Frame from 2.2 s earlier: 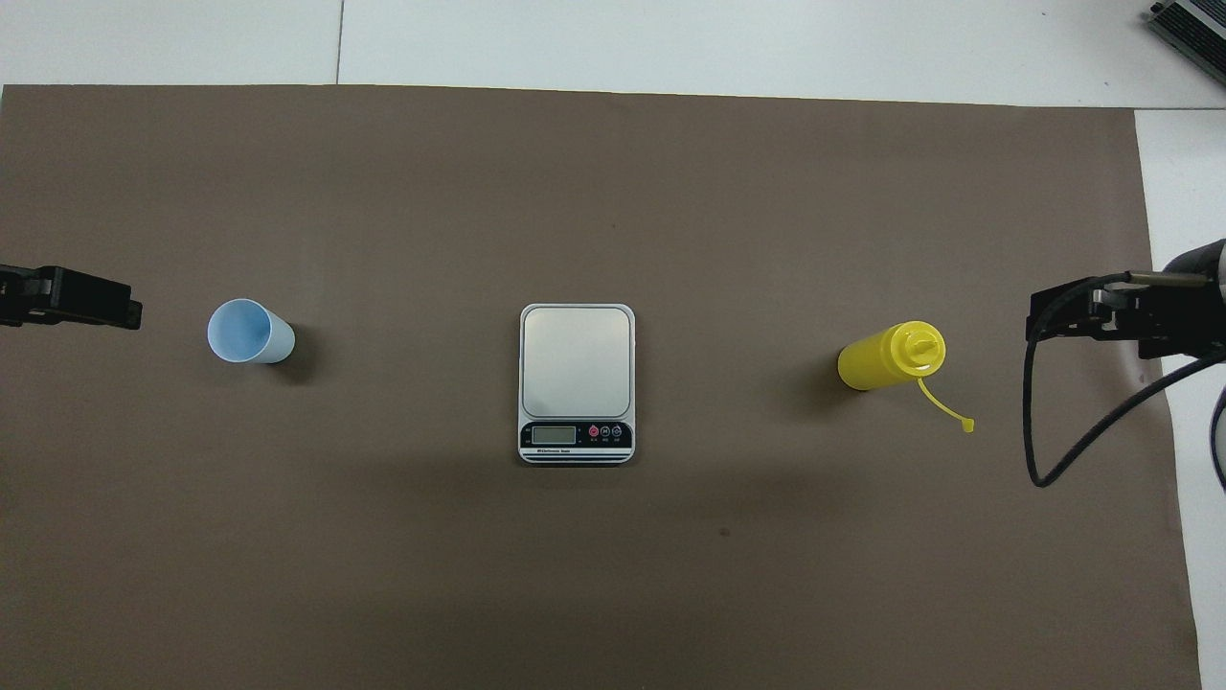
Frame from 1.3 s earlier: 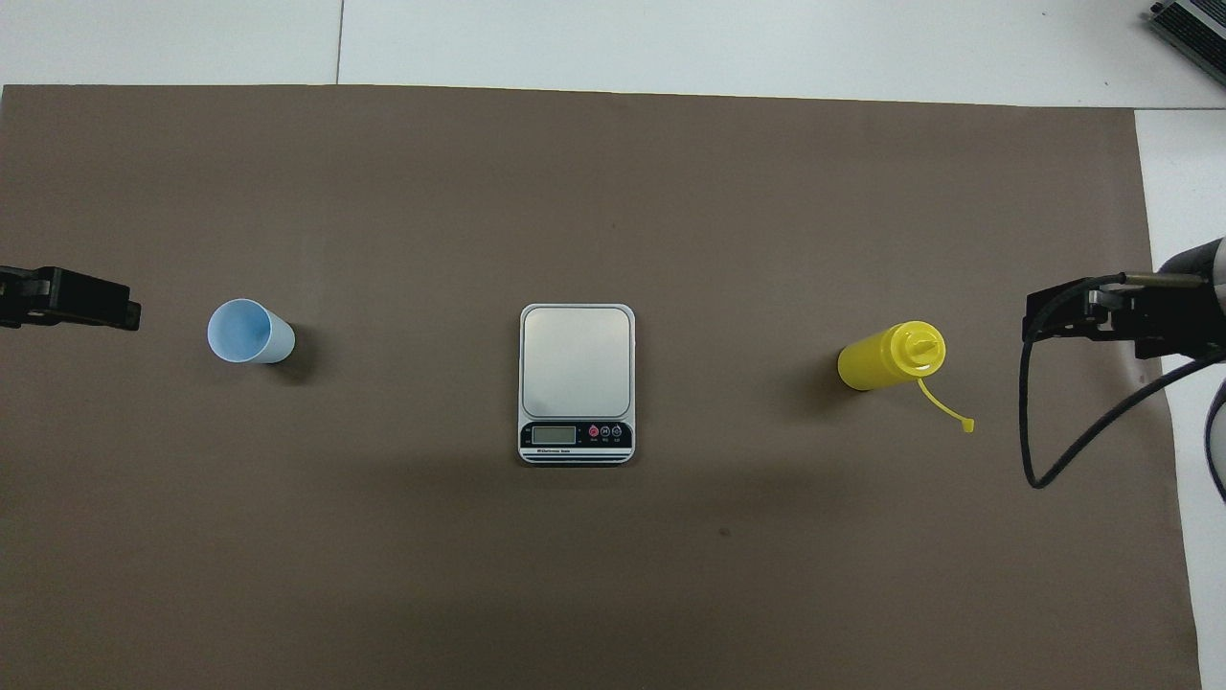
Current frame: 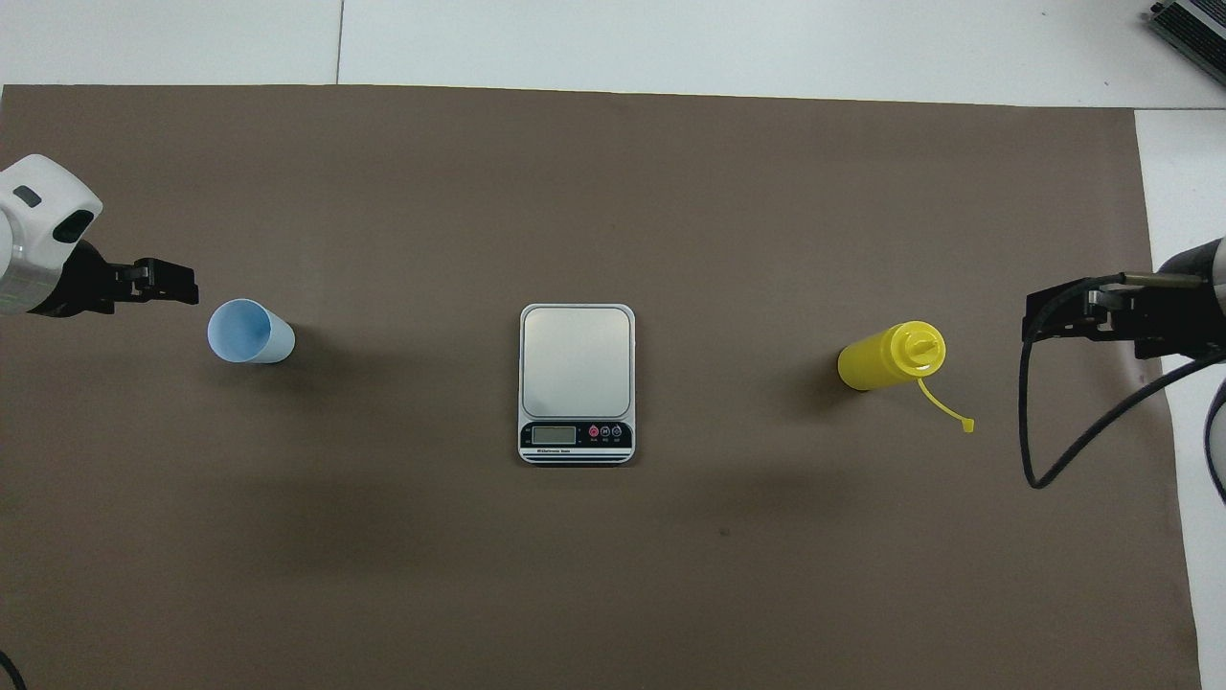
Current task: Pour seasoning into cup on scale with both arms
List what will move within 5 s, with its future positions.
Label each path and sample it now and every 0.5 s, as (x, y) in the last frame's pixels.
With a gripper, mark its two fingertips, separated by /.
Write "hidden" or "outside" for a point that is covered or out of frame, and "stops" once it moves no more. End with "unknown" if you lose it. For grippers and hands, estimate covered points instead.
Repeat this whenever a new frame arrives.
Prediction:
light blue cup: (249, 333) (249, 333) (249, 333) (249, 333) (231, 311) (249, 280) (339, 280) (446, 293) (513, 310) (551, 333) (570, 349)
robot's left gripper: (186, 290)/(107, 300) (226, 303)/(155, 318) (244, 318)/(176, 335) (244, 330)/(210, 340) (213, 322)/(211, 322) (200, 282)/(198, 282) (326, 285)/(323, 286) (424, 302)/(422, 303) (488, 315)/(486, 316) (522, 336)/(519, 337) (543, 354)/(541, 355)

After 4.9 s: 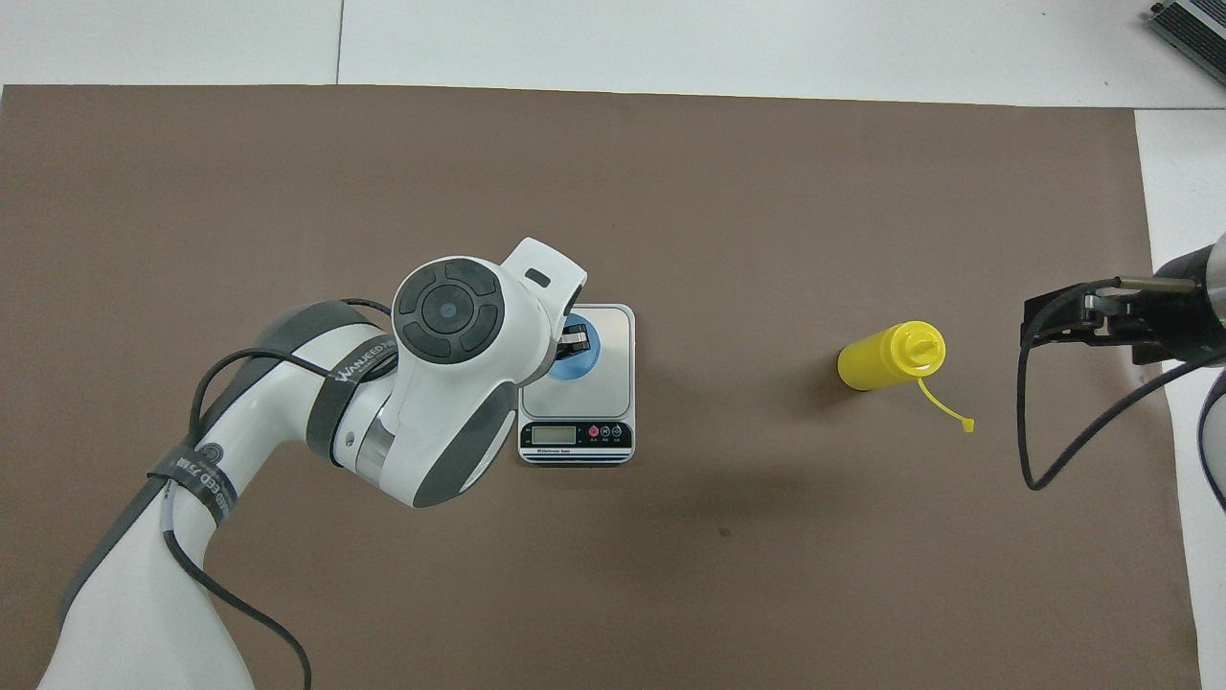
robot's left gripper: (540, 350)/(537, 350) (546, 358)/(544, 358) (548, 358)/(546, 358) (548, 358)/(546, 359) (565, 347)/(509, 360) (484, 287)/(407, 308) (354, 280)/(271, 289) (228, 296)/(137, 293) (120, 313)/(17, 306) (112, 318)/(0, 308) (112, 317)/outside
robot's right gripper: (1131, 348)/(1025, 334) (1131, 350)/(1025, 335) (1131, 353)/(1025, 338) (1132, 353)/(1026, 338) (1132, 354)/(1026, 339) (1132, 354)/(1027, 339) (1138, 353)/(1032, 337) (1141, 348)/(1039, 345) (1136, 341)/(1067, 365) (1083, 350)/(1039, 389) (1038, 352)/(1008, 401)

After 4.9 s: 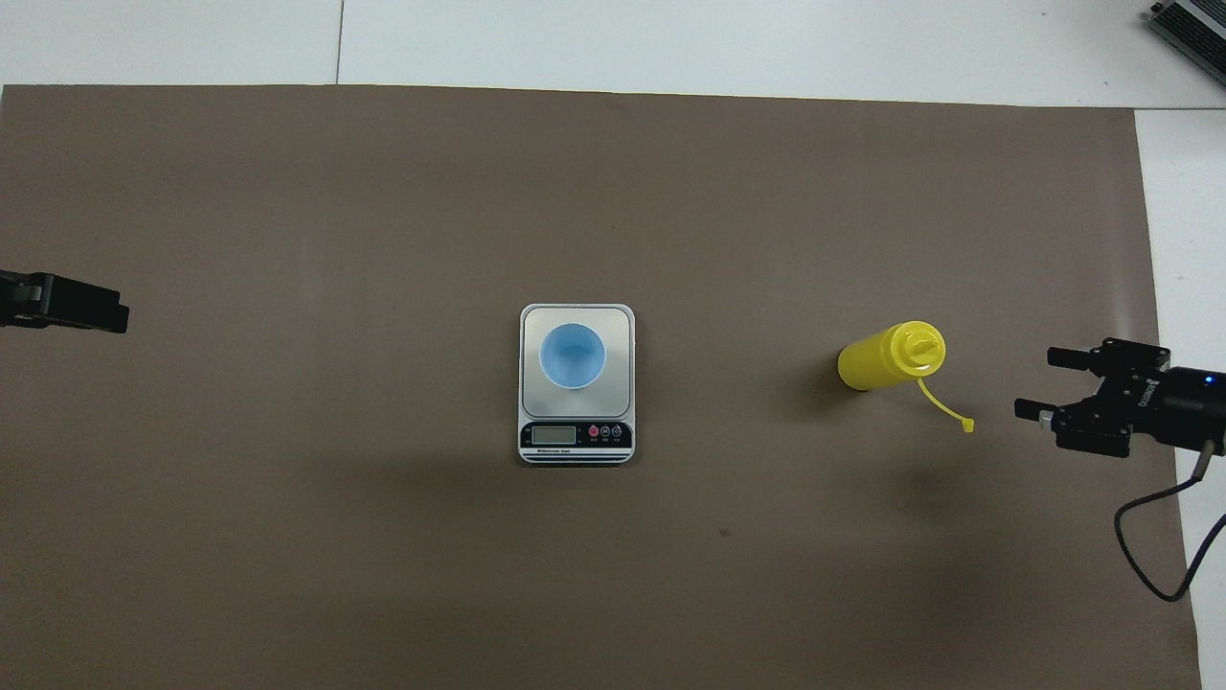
yellow squeeze bottle: (891, 357) (891, 357) (891, 357) (891, 357) (889, 355) (887, 353) (888, 350) (892, 338) (904, 309) (919, 276) (915, 250)
robot's left gripper: (112, 317)/outside (120, 328)/(10, 325) (128, 333)/(20, 333) (123, 345)/(15, 346) stops
robot's right gripper: (1044, 354)/(1013, 402) (993, 355)/(968, 409) (974, 349)/(948, 401) (919, 343)/(896, 396) (881, 325)/(857, 377) (875, 323)/(851, 376) (868, 323)/(851, 362) (869, 315)/(854, 346) (876, 285)/(861, 317) (888, 258)/(875, 292) (897, 231)/(882, 264)

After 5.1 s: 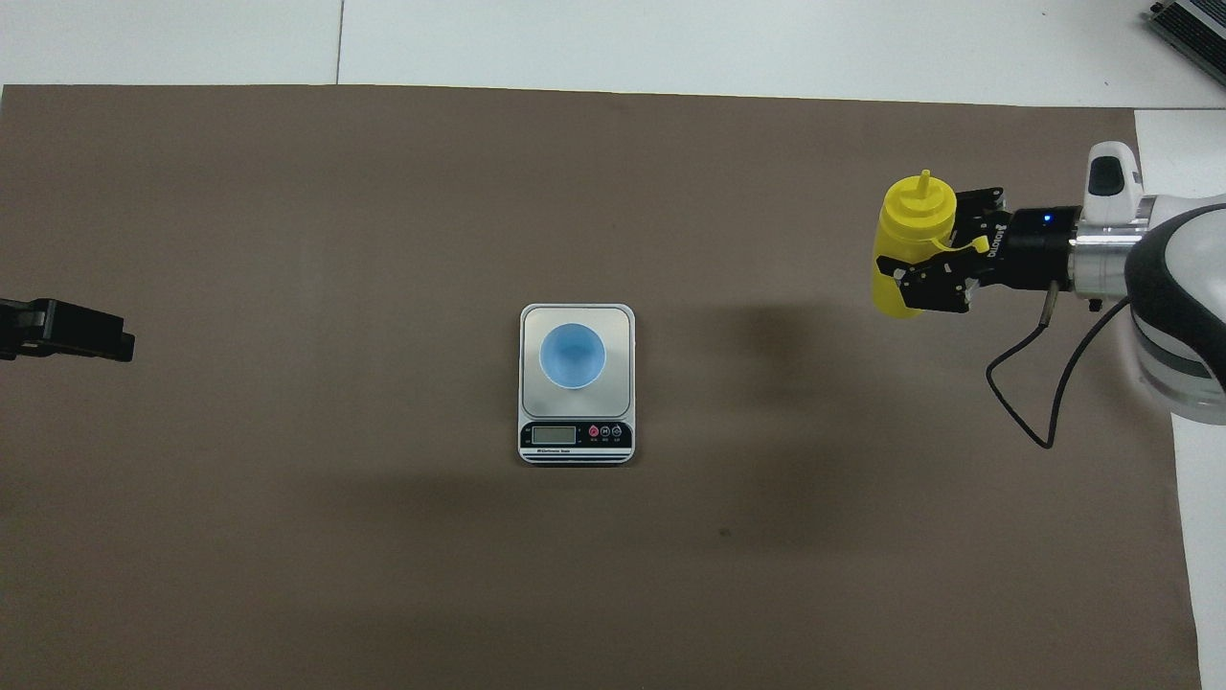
yellow squeeze bottle: (912, 243) (859, 236) (778, 261) (734, 276) (716, 269) (700, 264) (695, 270) (691, 270) (684, 277) (679, 280) (670, 280)
robot's right gripper: (884, 229)/(868, 263) (847, 219)/(826, 253) (773, 246)/(750, 284) (741, 250)/(730, 293) (723, 236)/(726, 278) (683, 237)/(698, 277) (683, 240)/(699, 278) (680, 240)/(698, 278) (668, 252)/(687, 288) stops

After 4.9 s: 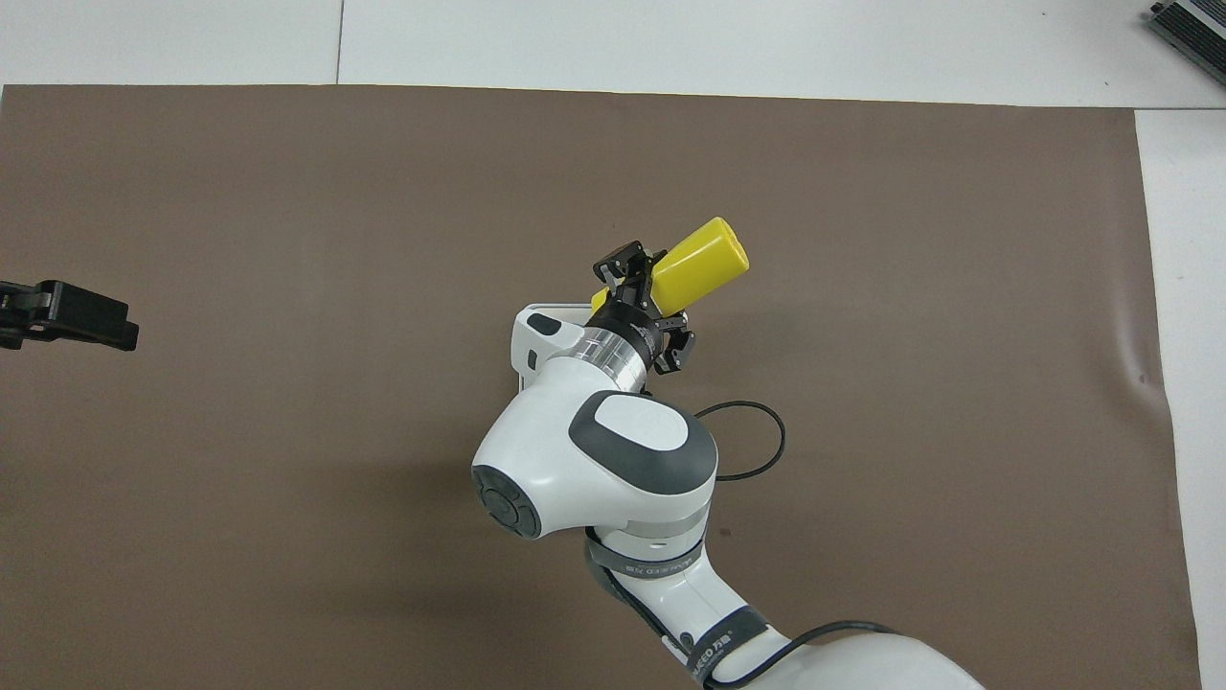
yellow squeeze bottle: (670, 280) (670, 280) (669, 280) (674, 284) (722, 281) (785, 276) (872, 270) (925, 253) (943, 279) (936, 300) (924, 310)
robot's right gripper: (658, 250)/(679, 286) (659, 250)/(680, 285) (657, 251)/(678, 286) (661, 255)/(677, 293) (714, 249)/(713, 293) (776, 262)/(760, 304) (854, 252)/(838, 292) (902, 236)/(889, 277) (915, 258)/(903, 298) (905, 277)/(893, 314) (899, 283)/(888, 319)

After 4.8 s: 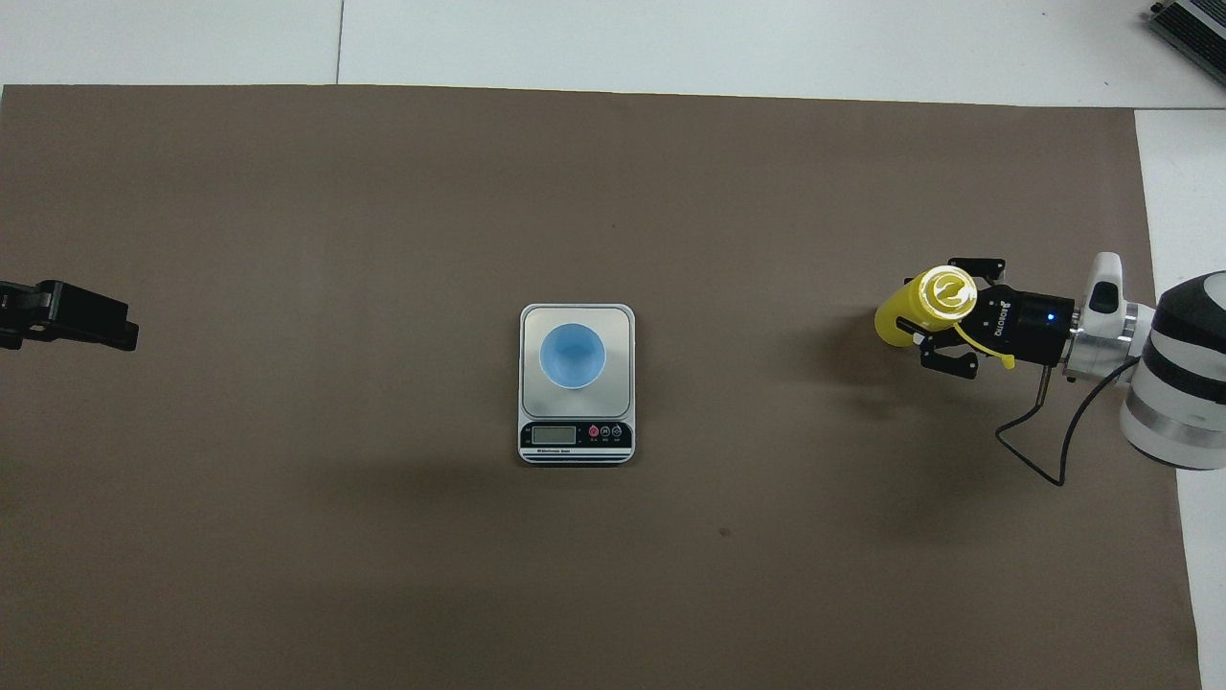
robot's right gripper: (899, 282)/(888, 318) (893, 293)/(881, 327) (903, 289)/(887, 336) (928, 287)/(906, 348) (965, 315)/(950, 378) (1050, 280)/(1032, 350) (1089, 253)/(1055, 320) (1067, 261)/(995, 309) (1106, 280)/(1003, 290) (1151, 316)/(1041, 323) (1170, 321)/(1061, 325)

